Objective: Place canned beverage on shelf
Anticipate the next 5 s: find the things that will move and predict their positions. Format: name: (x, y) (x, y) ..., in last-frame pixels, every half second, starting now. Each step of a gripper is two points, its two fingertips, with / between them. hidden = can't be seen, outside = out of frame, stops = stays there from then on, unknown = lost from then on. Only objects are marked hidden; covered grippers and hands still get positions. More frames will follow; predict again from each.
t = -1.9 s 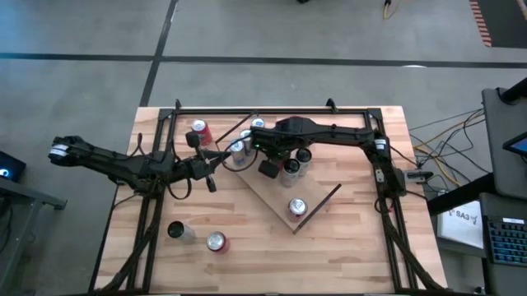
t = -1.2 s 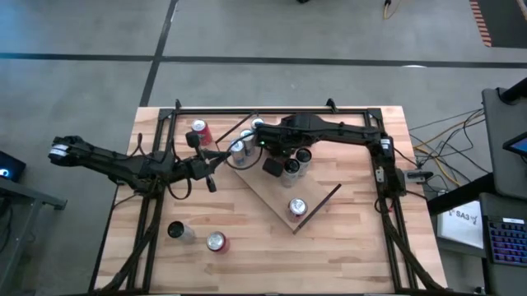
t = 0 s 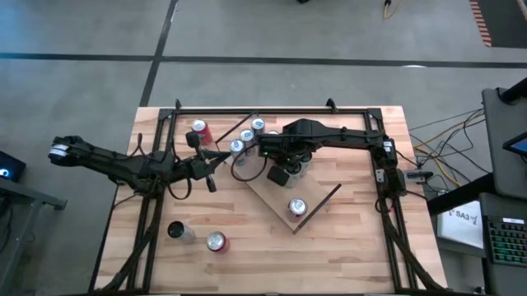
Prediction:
robot's left gripper: (231, 153)/(231, 153) (231, 153)/(231, 153) (231, 152)/(231, 152) (230, 152)/(230, 152) (217, 125)/(217, 125) (210, 125)/(210, 125) (211, 125)/(211, 125) (205, 125)/(205, 125) (194, 128)/(194, 128) (193, 126)/(193, 126) (195, 123)/(195, 123)
robot's right gripper: (285, 162)/(285, 162) (287, 155)/(287, 155) (279, 148)/(279, 148) (272, 149)/(272, 149) (285, 151)/(285, 151) (287, 152)/(287, 152) (287, 152)/(287, 152) (292, 149)/(292, 149) stops

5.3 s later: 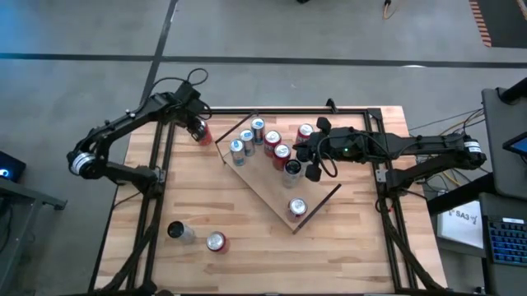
red soda can: (202, 132) (202, 132) (202, 132) (202, 132) (202, 132) (202, 132) (202, 132) (200, 128) (193, 106) (208, 108) (231, 149)
robot's left gripper: (195, 123)/(197, 126) (191, 116)/(201, 128) (192, 118)/(203, 128) (189, 120)/(201, 130) (191, 120)/(203, 130) (194, 122)/(207, 132) (193, 127)/(205, 136) (192, 124)/(202, 133) (184, 102)/(196, 111) (192, 96)/(202, 109) (222, 136)/(227, 154)

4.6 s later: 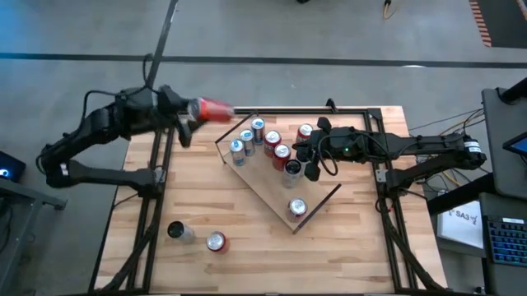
red soda can: (212, 110) (236, 159) (246, 175) (252, 174) (254, 171) stops
robot's left gripper: (200, 102)/(208, 117) (226, 146)/(231, 164) (239, 165)/(244, 182) (247, 166)/(253, 182) (249, 161)/(254, 175) (250, 160)/(256, 174) (251, 159)/(257, 176) (251, 157)/(258, 175) (251, 148)/(255, 167) (244, 173)/(244, 185) (243, 179)/(243, 180)
robot's right gripper: (292, 146)/(292, 146) (291, 148)/(291, 148) (291, 148)/(291, 148) (292, 149)/(292, 149) (293, 150)/(293, 150) (293, 150)/(293, 150) (293, 150)/(293, 150) (293, 150)/(293, 150) (293, 149)/(293, 149) (282, 152)/(282, 152) (278, 149)/(278, 149)

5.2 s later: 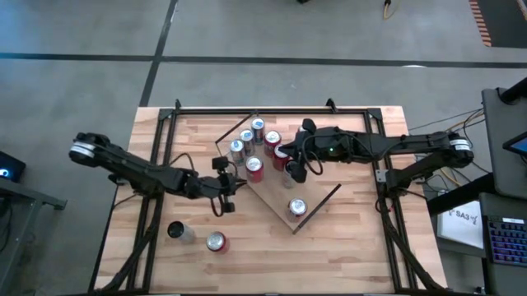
robot's left gripper: (246, 181)/(246, 181) (251, 178)/(251, 178) (253, 173)/(253, 173) (236, 159)/(236, 159) (217, 158)/(217, 158) stops
robot's right gripper: (278, 149)/(278, 149) (277, 149)/(277, 149) (277, 149)/(277, 149) (264, 151)/(264, 151) (256, 156)/(256, 156) (256, 159)/(256, 159) (248, 166)/(248, 166) (248, 171)/(248, 171) (249, 172)/(249, 172) (251, 170)/(251, 170) (253, 164)/(253, 164)

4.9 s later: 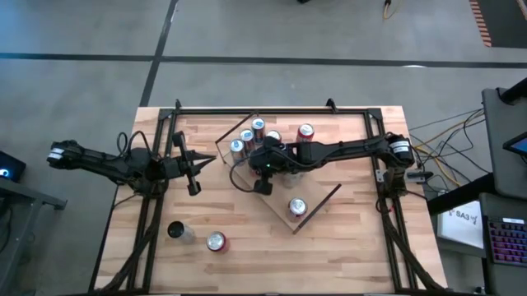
robot's right gripper: (252, 167)/(252, 167) (253, 163)/(253, 162) (255, 162)/(255, 162) (255, 156)/(255, 156) (258, 148)/(258, 148) (260, 146)/(260, 146) (258, 146)/(258, 146) (260, 149)/(260, 149) (262, 147)/(262, 147) (259, 145)/(259, 145) (260, 150)/(260, 150)

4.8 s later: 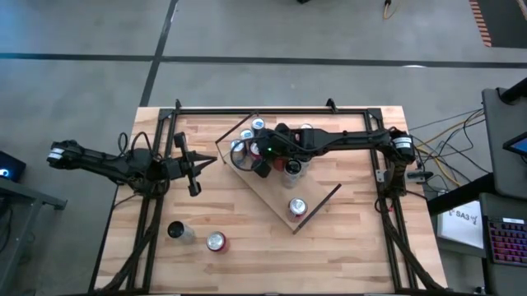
robot's left gripper: (217, 158)/(217, 158) (217, 158)/(217, 158) (217, 158)/(217, 158) (217, 158)/(217, 158) (217, 158)/(217, 158) (217, 158)/(217, 158) (217, 158)/(217, 158) (217, 158)/(217, 158) (218, 159)/(218, 159) (225, 170)/(225, 170) (238, 182)/(238, 182)
robot's right gripper: (259, 149)/(259, 149) (262, 150)/(262, 150) (262, 150)/(262, 150) (259, 144)/(259, 144) (261, 144)/(261, 144) (261, 146)/(261, 146) (263, 145)/(263, 145) (262, 139)/(262, 139) (262, 141)/(262, 141) (261, 173)/(261, 173) (278, 177)/(278, 177)

